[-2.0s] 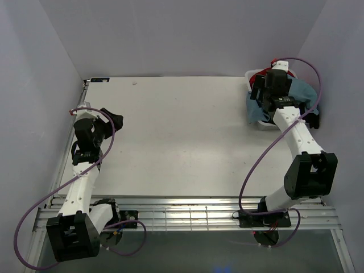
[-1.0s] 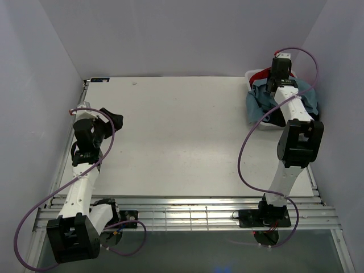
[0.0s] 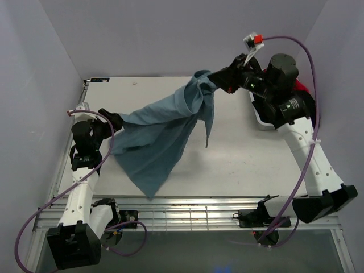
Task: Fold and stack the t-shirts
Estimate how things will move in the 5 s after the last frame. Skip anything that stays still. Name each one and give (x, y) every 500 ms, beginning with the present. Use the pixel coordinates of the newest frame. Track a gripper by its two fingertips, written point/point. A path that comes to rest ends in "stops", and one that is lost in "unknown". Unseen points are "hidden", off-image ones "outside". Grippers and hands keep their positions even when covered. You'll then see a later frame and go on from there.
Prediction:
blue-grey t-shirt: (162, 131) (172, 160) (176, 160) (176, 160) (176, 160) (176, 160) (176, 160) (176, 160) (176, 160) (176, 160) (181, 159)
robot's left gripper: (109, 122)/(122, 115) (115, 123)/(128, 117) (120, 135)/(134, 127) (115, 135)/(128, 125) (115, 135)/(128, 125) (115, 134)/(128, 125) (114, 134)/(128, 125) (115, 136)/(128, 126) (115, 136)/(128, 127) (115, 137)/(129, 128) (119, 145)/(132, 136)
robot's right gripper: (208, 75)/(209, 74) (241, 136)/(252, 137) (194, 131)/(206, 126) (161, 137)/(169, 130) (154, 149)/(160, 142) (154, 152)/(158, 146) (154, 149)/(158, 143) (147, 151)/(152, 144) (150, 150)/(155, 143) (155, 143)/(155, 143) (205, 117)/(205, 117)

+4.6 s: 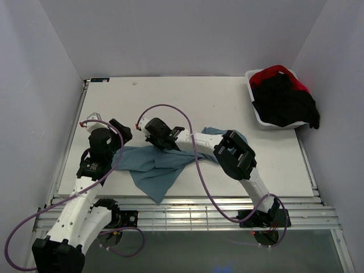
blue-grey t-shirt: (176, 160) (182, 159) (191, 156) (200, 153) (200, 153) (200, 153) (200, 153) (199, 146) (188, 106) (156, 122) (120, 151)
robot's left gripper: (115, 138)/(129, 129) (120, 146)/(133, 137) (122, 148)/(136, 140) (129, 150)/(143, 144) (138, 153)/(149, 148) (140, 151)/(145, 149) (142, 151)/(142, 151) (134, 124)/(134, 124) (107, 63)/(107, 63) (107, 57)/(107, 57) (108, 99)/(108, 99)
robot's right gripper: (160, 142)/(160, 142) (217, 115)/(217, 115) (255, 113)/(255, 113) (266, 112)/(266, 112) (265, 112)/(265, 112) (264, 112)/(264, 112) (264, 112)/(264, 112) (264, 104)/(264, 104) (281, 49)/(281, 49) (297, 47)/(299, 47) (299, 84)/(301, 83)

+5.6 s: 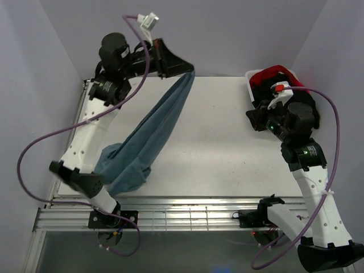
blue-grey t-shirt: (142, 143) (208, 133) (207, 141) (197, 142) (189, 142) (184, 143) (183, 142) (187, 127) (199, 118) (219, 136) (219, 156)
robot's left gripper: (194, 67)/(194, 67) (208, 62)/(208, 62) (151, 117)/(151, 117) (132, 125)/(132, 125) (114, 118)/(114, 118) (115, 119)/(115, 119) (114, 119)/(114, 119) (112, 104)/(112, 104) (129, 81)/(129, 81) (74, 97)/(74, 97) (133, 75)/(133, 75)
robot's right gripper: (247, 111)/(248, 111) (243, 123)/(244, 123) (235, 136)/(244, 136) (228, 153)/(240, 152) (230, 158)/(242, 157) (213, 165)/(223, 163) (210, 165)/(210, 165) (239, 84)/(239, 84) (271, 76)/(271, 76) outside (294, 62)/(295, 62)

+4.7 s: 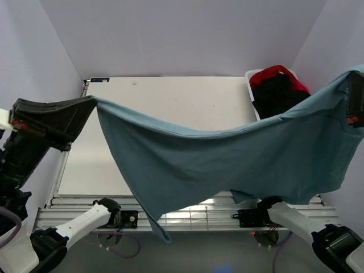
blue-grey t-shirt: (233, 154) (206, 158) (192, 71) (202, 64) (192, 114) (193, 124) (193, 134) (193, 134) (193, 134) (187, 134) (183, 134)
robot's left gripper: (96, 95)/(96, 95) (167, 84)/(167, 84) (123, 25)/(123, 25) (119, 67)/(119, 67) (131, 132)/(131, 132) (120, 142)/(129, 137) (119, 123)/(122, 122) (139, 125)/(139, 125) (143, 128)/(143, 128) (131, 125)/(131, 125) (129, 117)/(129, 117)
robot's right gripper: (353, 68)/(354, 68) (235, 71)/(235, 71) (273, 16)/(273, 16) (274, 44)/(274, 44) (246, 116)/(246, 116) (240, 147)/(258, 145) (233, 132)/(249, 130) (230, 136)/(230, 136) (230, 134)/(230, 134) (231, 133)/(231, 133) (227, 131)/(227, 131)

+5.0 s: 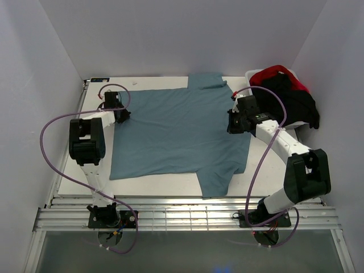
robot's left gripper: (129, 117)/(129, 117) (162, 102)/(162, 102) (161, 109)/(161, 109) (150, 103)/(150, 103) (134, 102)/(145, 98) (128, 89)/(140, 85) (126, 95)/(138, 93) (122, 93)/(134, 90) (124, 95)/(135, 93) (125, 95)/(135, 92) (129, 94)/(132, 93)
robot's right gripper: (228, 131)/(228, 131) (227, 145)/(227, 145) (224, 156)/(224, 156) (224, 167)/(224, 167) (215, 146)/(226, 144) (223, 84)/(235, 85) (220, 93)/(230, 94) (219, 85)/(229, 86) (222, 83)/(236, 83) (222, 92)/(236, 91) (225, 92)/(232, 91)

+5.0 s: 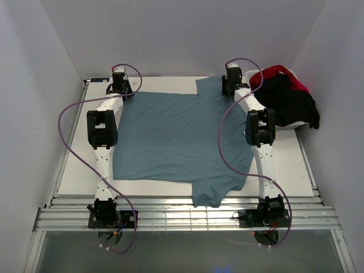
blue-grey t-shirt: (184, 139) (184, 140) (184, 141) (183, 142) (183, 143) (183, 143) (183, 143) (183, 144) (183, 144) (183, 148) (183, 150)
robot's left gripper: (129, 94)/(132, 93) (129, 95)/(130, 94) (124, 92)/(125, 92) (123, 98)/(125, 98) (124, 92)/(135, 89) (127, 92)/(137, 90) (129, 93)/(132, 92) (130, 95)/(130, 95) (125, 87)/(125, 87) (123, 106)/(123, 106) (117, 109)/(117, 109)
robot's right gripper: (226, 92)/(231, 92) (228, 94)/(229, 94) (227, 86)/(228, 86) (226, 111)/(226, 111) (227, 114)/(227, 114) (226, 115)/(226, 115) (225, 114)/(225, 114) (225, 114)/(225, 114) (227, 117)/(227, 117) (230, 123)/(230, 123) (233, 125)/(233, 125)

